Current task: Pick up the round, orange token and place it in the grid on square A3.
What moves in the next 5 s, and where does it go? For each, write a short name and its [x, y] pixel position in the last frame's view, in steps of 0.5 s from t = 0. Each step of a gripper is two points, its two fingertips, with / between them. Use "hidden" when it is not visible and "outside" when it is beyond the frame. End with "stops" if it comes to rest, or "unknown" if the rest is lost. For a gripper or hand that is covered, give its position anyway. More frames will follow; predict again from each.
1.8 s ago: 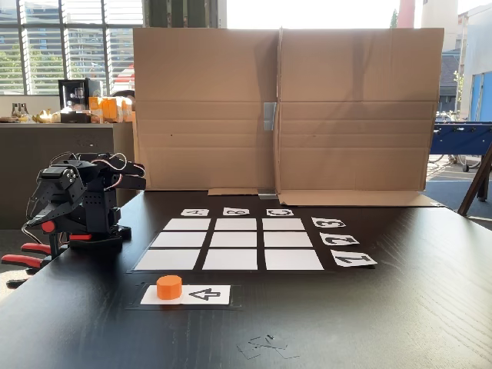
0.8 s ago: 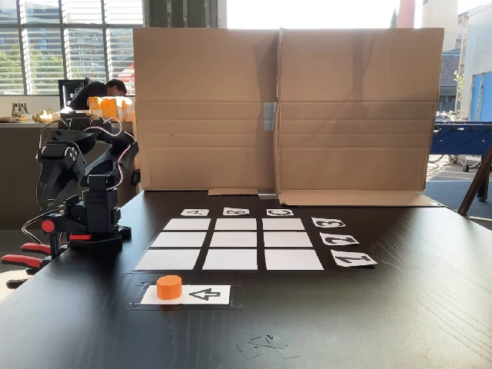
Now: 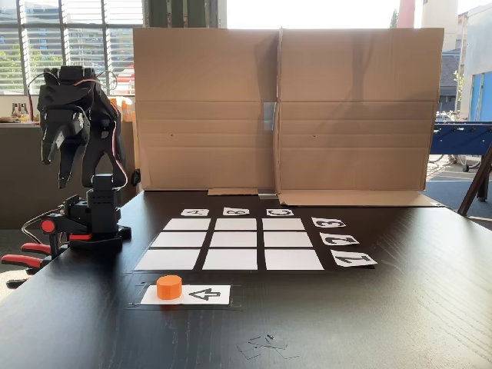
round orange token: [169, 288] [169, 288] [169, 288] [169, 288] [169, 288] [169, 288] [167, 286] [161, 287] [159, 260] [169, 219] [185, 203]
black robot gripper: [61, 188]/[46, 164] [92, 211]/[88, 195] [124, 229]/[130, 220] [150, 244]/[165, 242] [161, 259]/[179, 264] [165, 274]/[183, 283] [165, 278]/[177, 288] [161, 280]/[170, 291] [156, 255]/[169, 261] [160, 217]/[181, 218] [174, 204]/[196, 197]

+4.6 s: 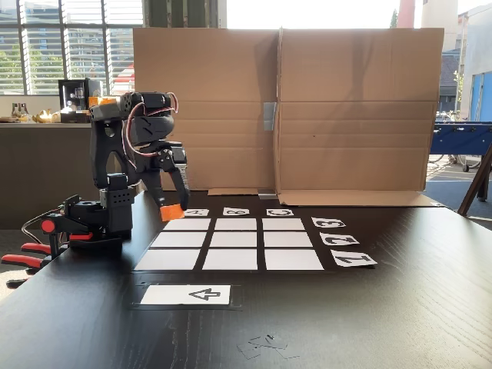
round orange token: [171, 212] [188, 201] [191, 194] [193, 188] [194, 197] [187, 213] [185, 216] [184, 219] stops
black robot gripper: [162, 211]/[184, 210] [177, 203]/[199, 194] [181, 198]/[196, 189] [186, 194]/[194, 185] [189, 201]/[193, 194] [184, 216]/[187, 209] [184, 219]/[187, 210] [183, 222]/[187, 212] [198, 205]/[211, 181] [211, 154]/[228, 121] [148, 112]/[154, 88]

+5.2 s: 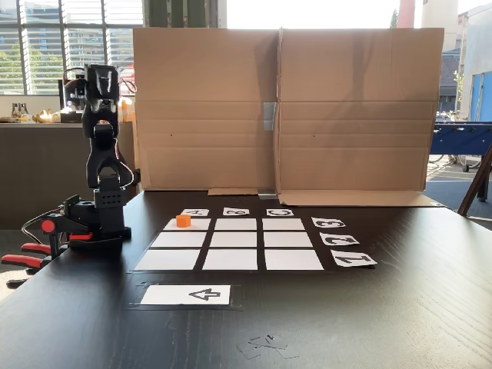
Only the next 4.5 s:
black robot gripper: [104, 102]/[105, 83] [46, 163]/[43, 161] [40, 208]/[37, 207] [36, 225]/[33, 222] stops

